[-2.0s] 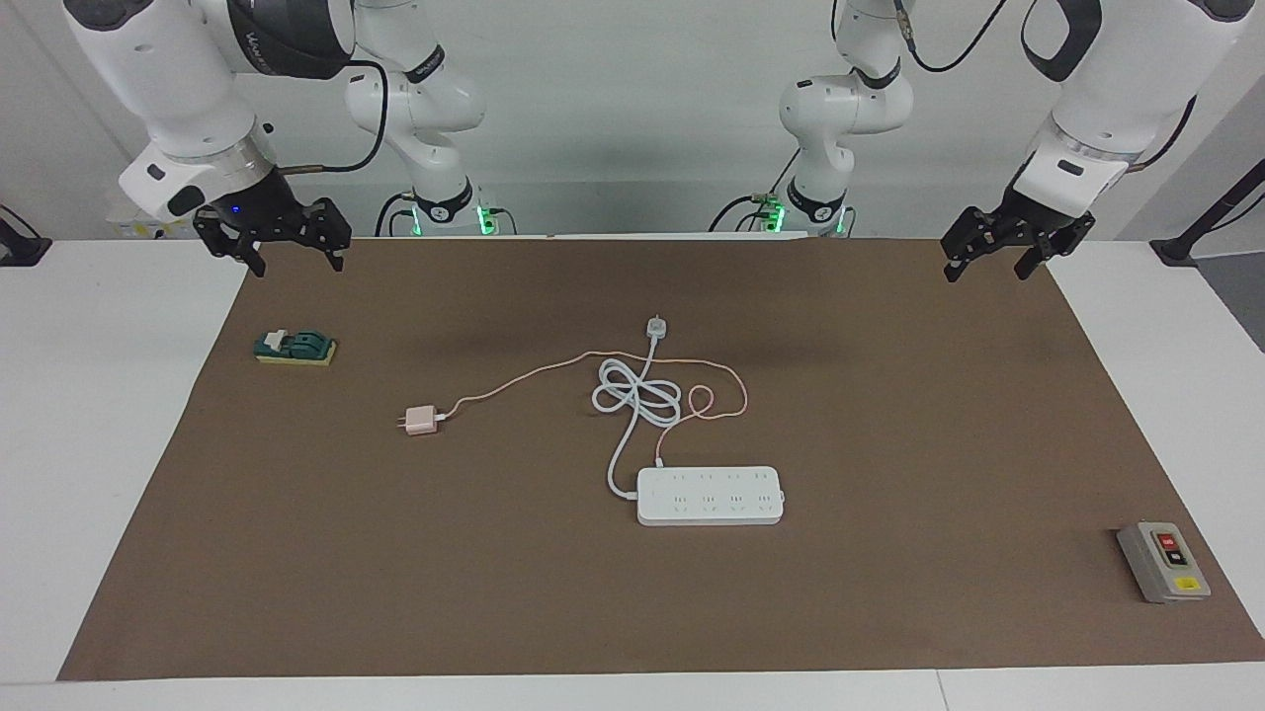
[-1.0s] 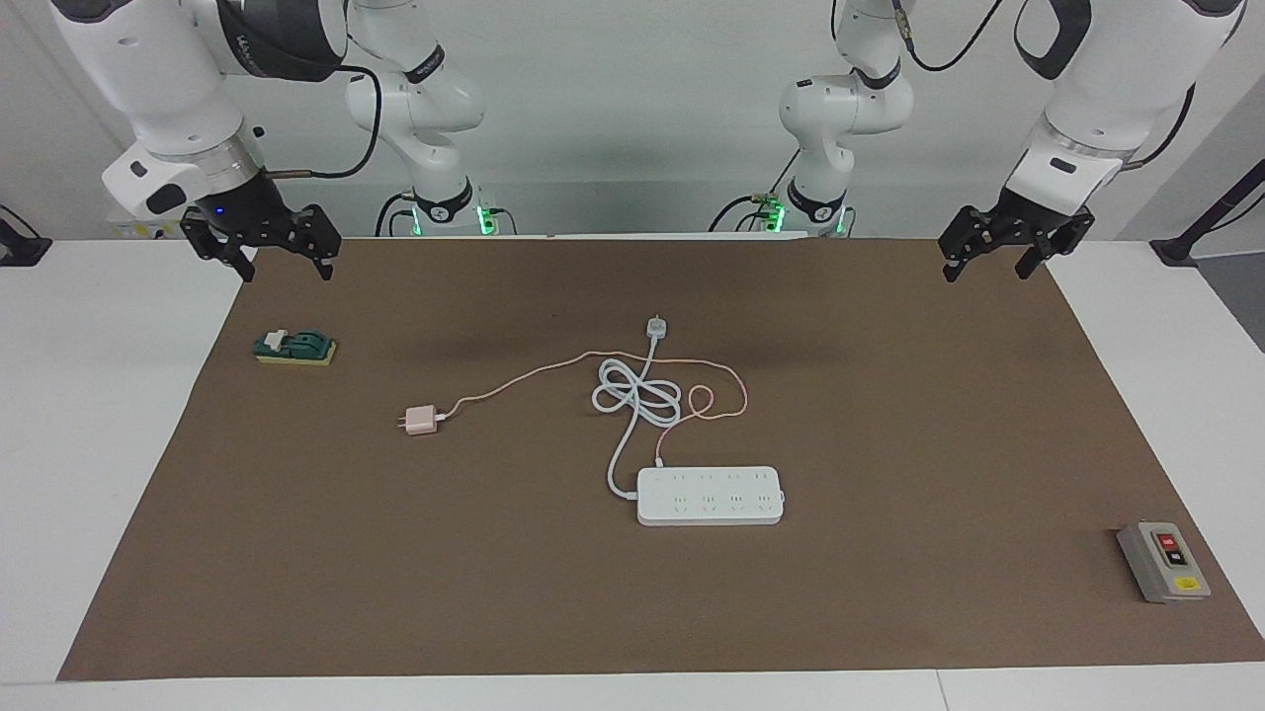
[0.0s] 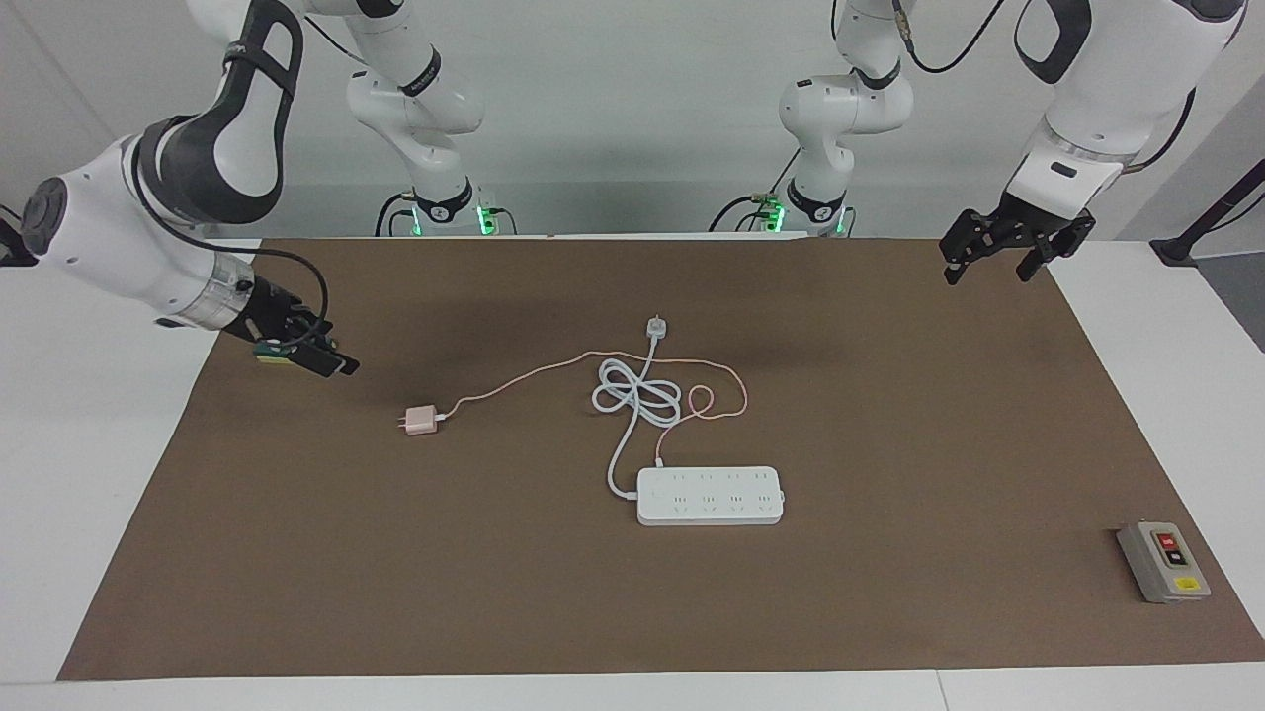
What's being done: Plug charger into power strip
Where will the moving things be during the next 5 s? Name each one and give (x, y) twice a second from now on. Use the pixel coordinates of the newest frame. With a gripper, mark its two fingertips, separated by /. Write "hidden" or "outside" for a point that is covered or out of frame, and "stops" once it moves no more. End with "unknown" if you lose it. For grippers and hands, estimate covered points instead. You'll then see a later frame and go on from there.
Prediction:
pink charger with cable: (421, 419) (421, 419) (421, 419) (421, 419) (422, 416) (435, 406) (468, 394) (524, 376) (603, 358) (687, 345) (733, 328)
robot's left gripper: (956, 278)/(1022, 274) (953, 286)/(1019, 282) (952, 287)/(1018, 283) (952, 288)/(1018, 284) (952, 289)/(1018, 285) (952, 292)/(1017, 288) (946, 320)/(1011, 316) (930, 304)/(990, 307) (871, 292)/(917, 310) (818, 333)/(832, 363) (779, 374)/(779, 411)
robot's right gripper: (342, 343)/(359, 383) (371, 377)/(374, 423) (407, 388)/(409, 436) (416, 389)/(418, 436) (418, 398)/(420, 434) (425, 406)/(427, 429) (447, 396)/(449, 421) (532, 362)/(537, 390) (624, 350)/(627, 378) (703, 339)/(706, 366) (724, 322)/(729, 348)

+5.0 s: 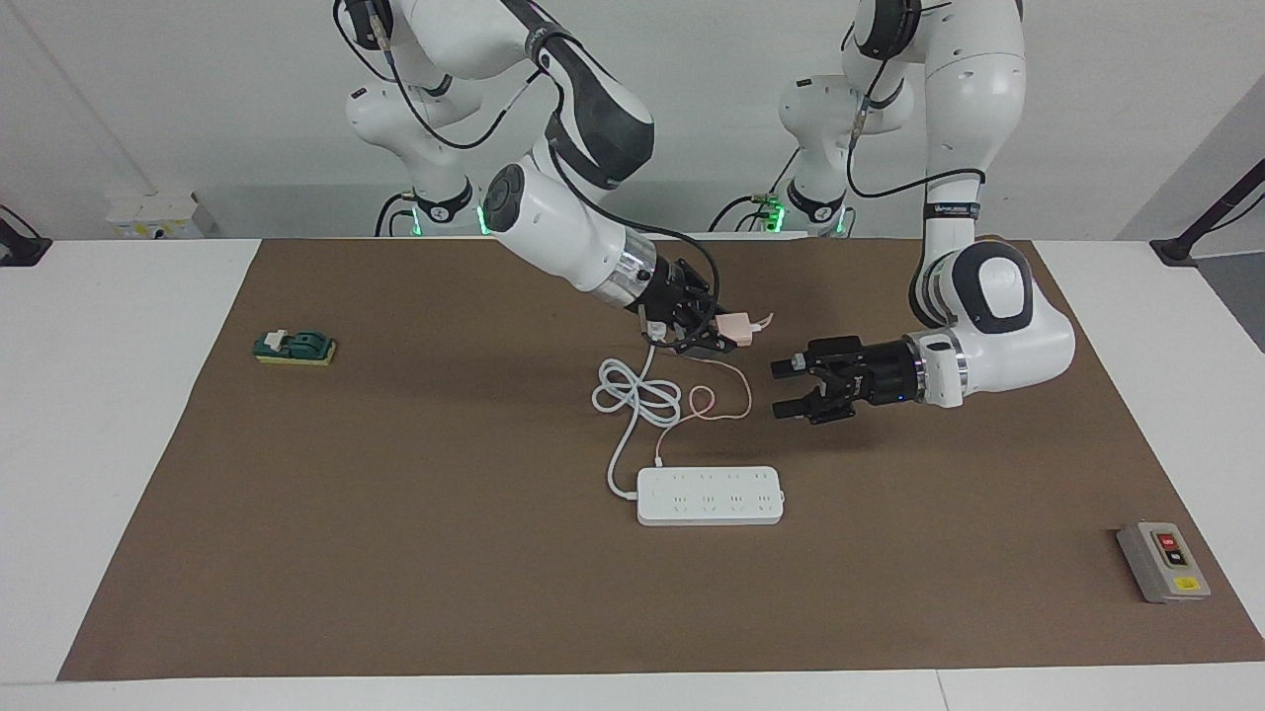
pink charger with cable: (733, 328) (738, 336) (741, 340) (743, 338) (743, 338) (743, 338) (745, 338) (747, 338) (759, 338) (832, 363) (876, 354)
robot's left gripper: (779, 373)/(779, 410) (776, 342)/(775, 380) (777, 322)/(773, 361) (761, 324)/(756, 364) (754, 327)/(747, 366) (755, 323)/(746, 363) (745, 340)/(742, 353) (746, 339)/(743, 352) (767, 343)/(765, 358) (828, 366)/(834, 378) (890, 346)/(904, 350)
robot's right gripper: (724, 321)/(729, 348) (731, 326)/(737, 353) (731, 331)/(738, 358) (732, 331)/(739, 358) (733, 331)/(739, 358) (733, 330)/(740, 357) (735, 329)/(742, 356) (734, 323)/(742, 360) (714, 324)/(722, 381) (641, 341)/(639, 404) (538, 354)/(536, 413)

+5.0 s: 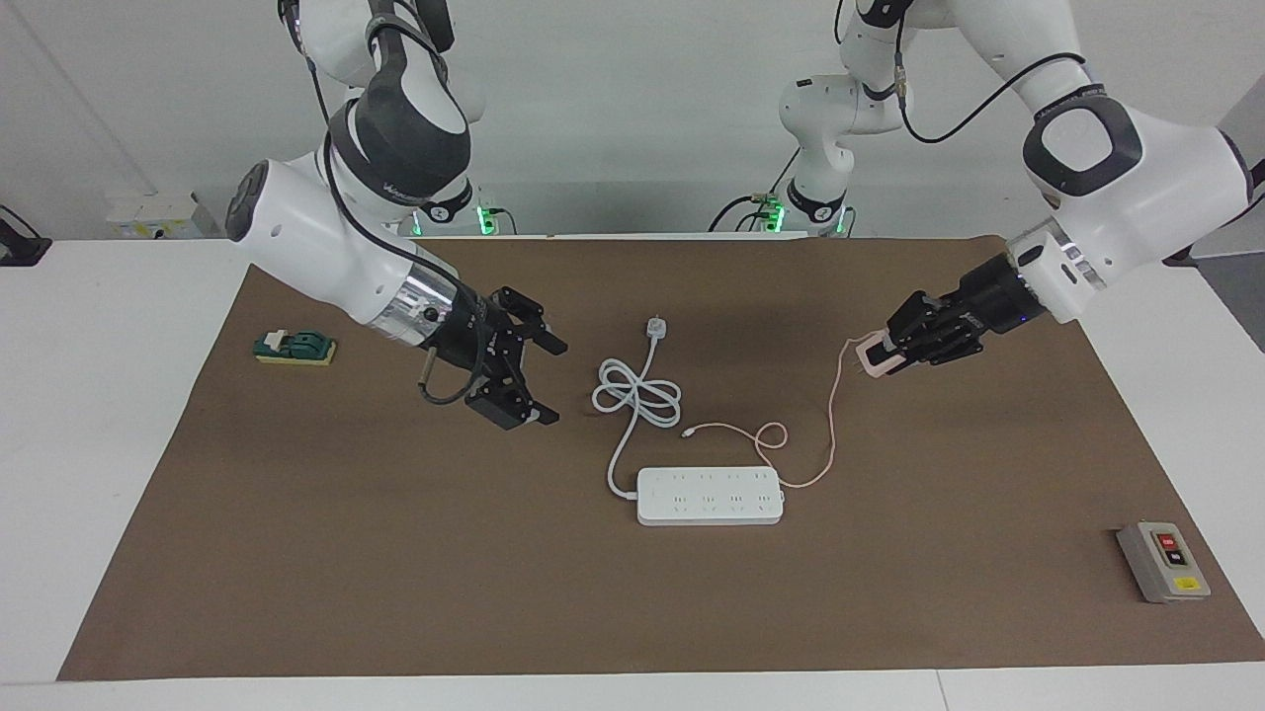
pink charger with cable: (878, 354) (916, 325) (919, 328) (892, 346) (820, 394) (795, 434) (776, 456) (763, 468) stops
robot's left gripper: (891, 345)/(905, 349) (931, 328)/(946, 329) (911, 327)/(923, 319) (905, 357)/(909, 343) (836, 407)/(832, 390) (807, 451)/(800, 433) (782, 475)/(777, 458) stops
robot's right gripper: (535, 354)/(534, 413) (434, 358)/(470, 392) (335, 348)/(403, 355) (271, 299)/(349, 293) (273, 254)/(346, 250) (272, 259)/(345, 256) (270, 259)/(342, 256) (267, 259)/(339, 257) stops

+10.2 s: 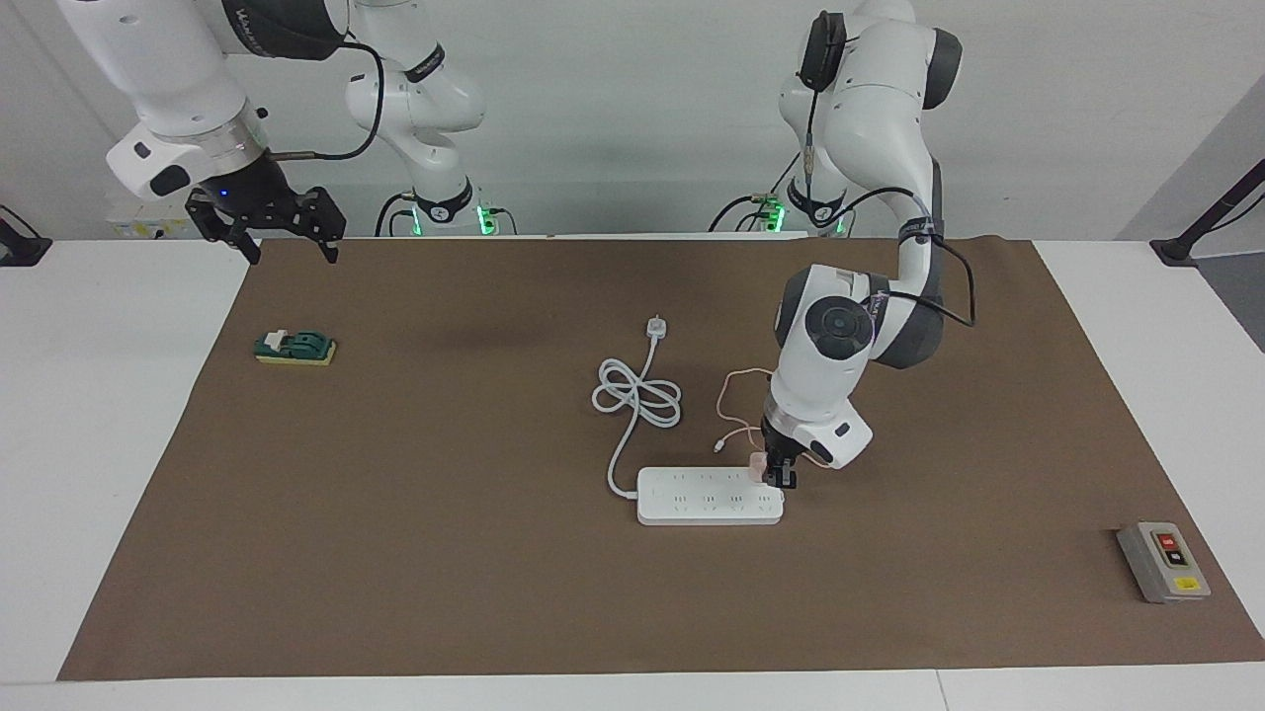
robot's left gripper: (772, 479)/(771, 462) (772, 478)/(771, 462) (773, 478)/(771, 462) (772, 482)/(770, 466) (772, 483)/(770, 465) (777, 496)/(769, 445) (849, 468)/(839, 412) (888, 423)/(891, 370) (989, 386)/(1023, 350) (1025, 307)/(1082, 295) (998, 271)/(1059, 263)

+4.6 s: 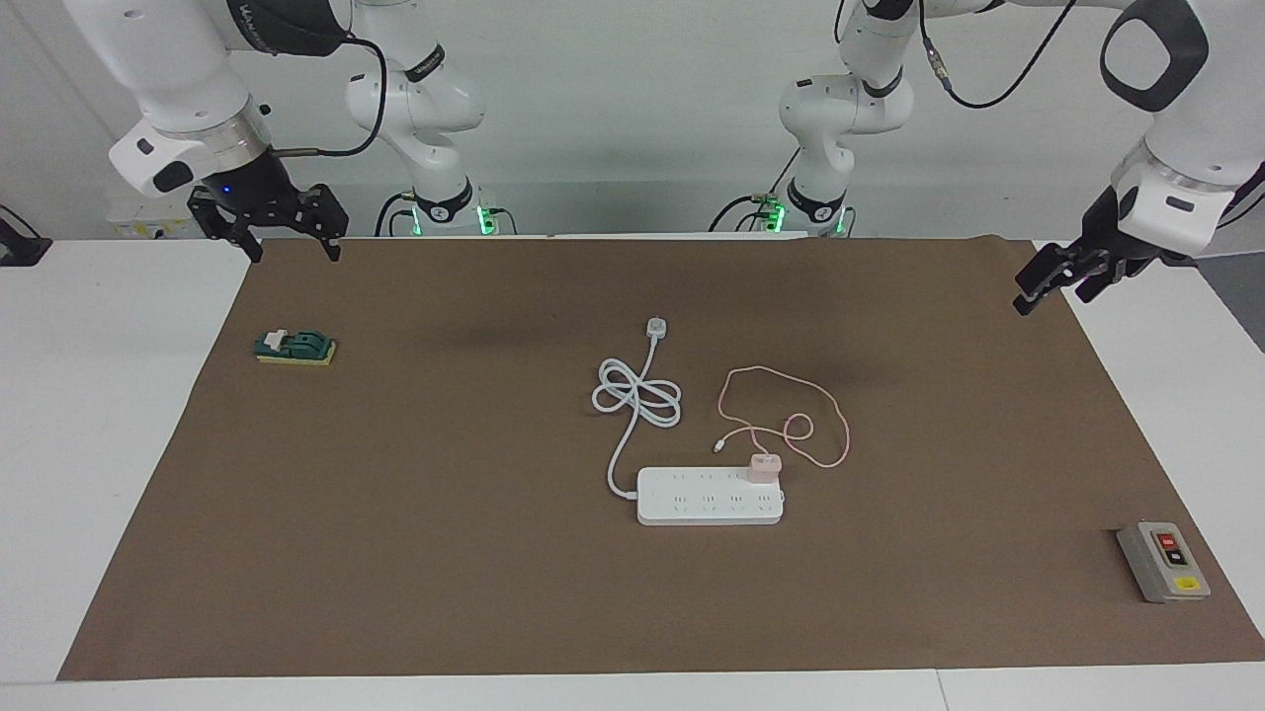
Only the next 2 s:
robot's left gripper: (1025, 298)/(1083, 287) (987, 274)/(1048, 266) (951, 287)/(1008, 277) (968, 277)/(1030, 265) (966, 274)/(1028, 262)

